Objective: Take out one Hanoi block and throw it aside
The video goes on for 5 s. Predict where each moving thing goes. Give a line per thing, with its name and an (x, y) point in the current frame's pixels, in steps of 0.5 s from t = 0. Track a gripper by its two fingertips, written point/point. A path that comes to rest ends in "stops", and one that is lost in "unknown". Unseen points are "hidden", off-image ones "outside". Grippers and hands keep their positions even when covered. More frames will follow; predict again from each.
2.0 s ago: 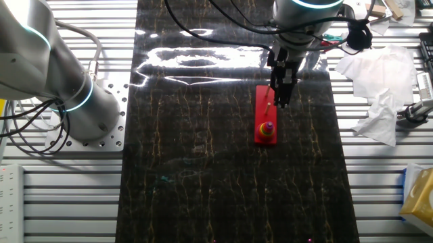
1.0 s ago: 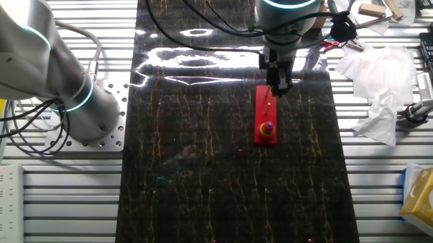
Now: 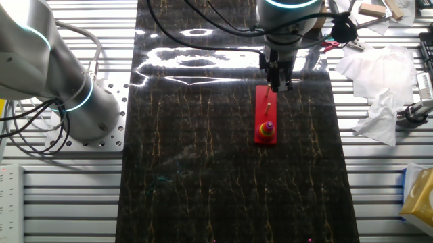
gripper: (275, 88)/(275, 88) (275, 88)/(275, 88) (276, 83)/(278, 95) (278, 88)/(281, 102) (282, 96)/(284, 108) (282, 104)/(283, 111) (282, 102)/(285, 116) (283, 106)/(284, 114) (280, 109)/(282, 116) (278, 112)/(279, 119) (275, 117)/(276, 124)

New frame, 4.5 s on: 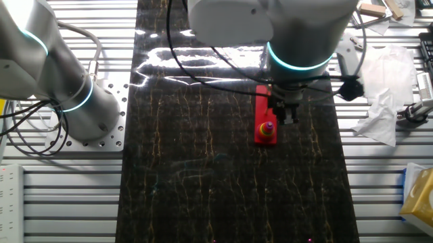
gripper: (277, 114)/(278, 121) (274, 117)/(275, 124) (271, 119)/(273, 127) (270, 117)/(272, 131) (270, 118)/(272, 132) (271, 122)/(272, 129) (270, 119)/(272, 132) (271, 119)/(274, 133) (272, 119)/(274, 133) (272, 123)/(273, 130) (272, 123)/(273, 130)

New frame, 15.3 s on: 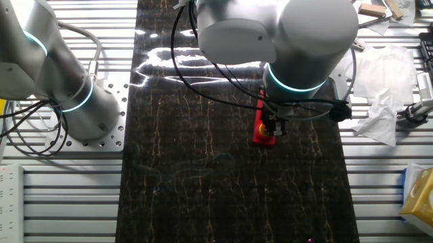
gripper: (268, 123)/(269, 129) (269, 122)/(269, 128) (273, 122)/(273, 128) (280, 122)/(281, 127) (292, 120)/(293, 126) (304, 118)/(305, 123) (311, 116)/(312, 122) (316, 116)/(317, 122) stops

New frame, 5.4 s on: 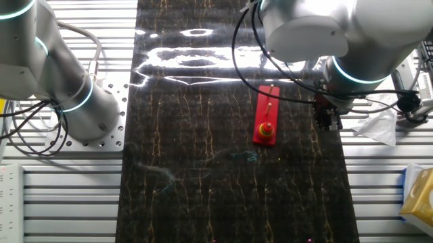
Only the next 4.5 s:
gripper: (317, 118)/(318, 124) (317, 118)/(318, 124) (315, 117)/(316, 122) (314, 115)/(315, 121) (315, 116)/(316, 121) (315, 116)/(316, 121) (314, 119)/(315, 124) (314, 122)/(315, 127) (314, 126)/(316, 131) (314, 128)/(315, 133)

